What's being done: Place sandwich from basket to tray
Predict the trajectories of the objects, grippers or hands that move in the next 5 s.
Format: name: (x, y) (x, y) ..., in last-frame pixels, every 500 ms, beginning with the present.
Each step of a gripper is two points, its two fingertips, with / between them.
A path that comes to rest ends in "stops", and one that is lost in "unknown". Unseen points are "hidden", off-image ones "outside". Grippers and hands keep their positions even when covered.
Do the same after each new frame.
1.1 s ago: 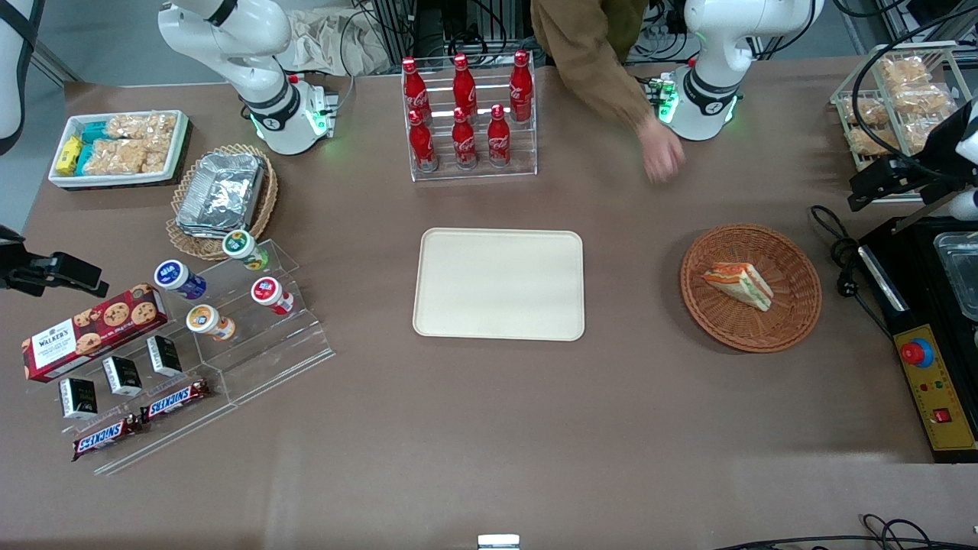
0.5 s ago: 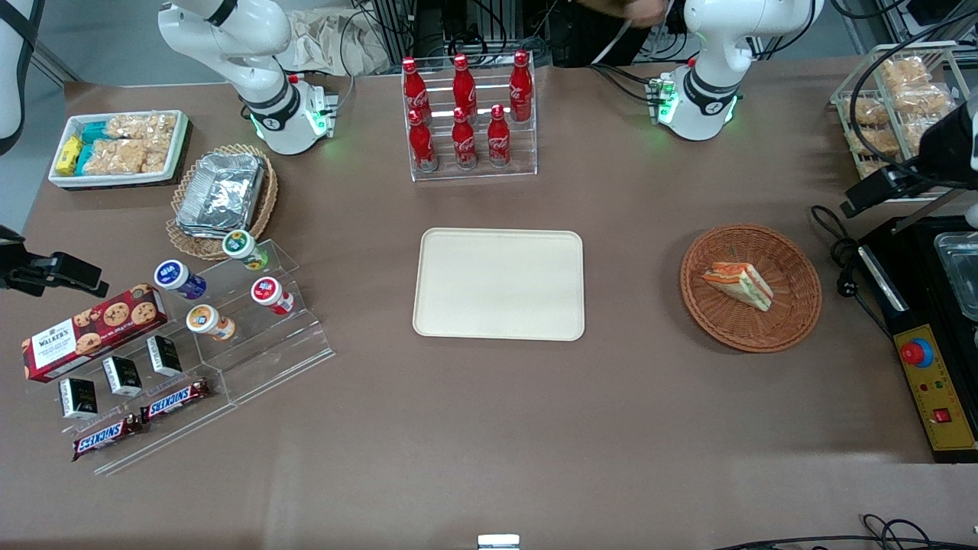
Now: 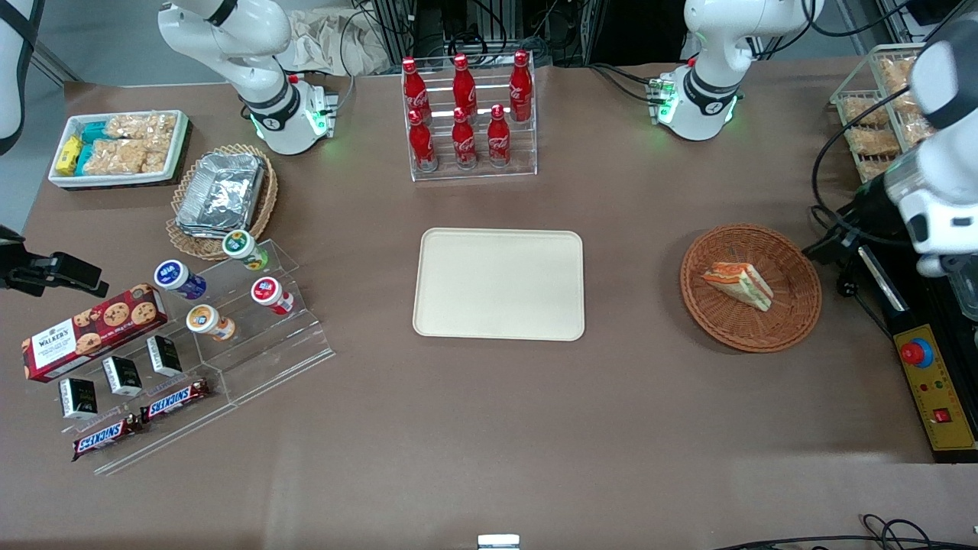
wrapped triangular sandwich: (740, 284) (740, 284) (740, 284) (740, 284) (740, 286) (749, 282) (744, 265) (677, 259) (610, 252) (582, 269) (572, 283)
gripper: (809, 259)/(839, 221) (774, 285)/(787, 246) (758, 300)/(765, 263) (736, 296)/(744, 262) (730, 287)/(734, 273) (737, 282)/(739, 274) (762, 242)/(768, 234) (712, 200)/(723, 196) (603, 214)/(614, 213) (565, 242)/(575, 242) (562, 264)/(571, 264)

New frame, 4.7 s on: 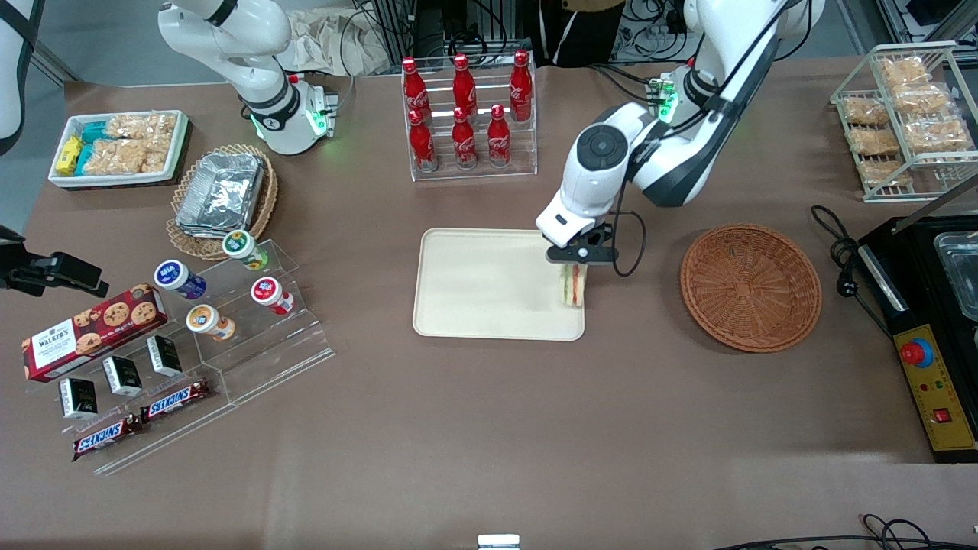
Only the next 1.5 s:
gripper: (566, 250)/(575, 250) (562, 269)/(570, 269) (550, 274)/(572, 273) (547, 285)/(591, 271)

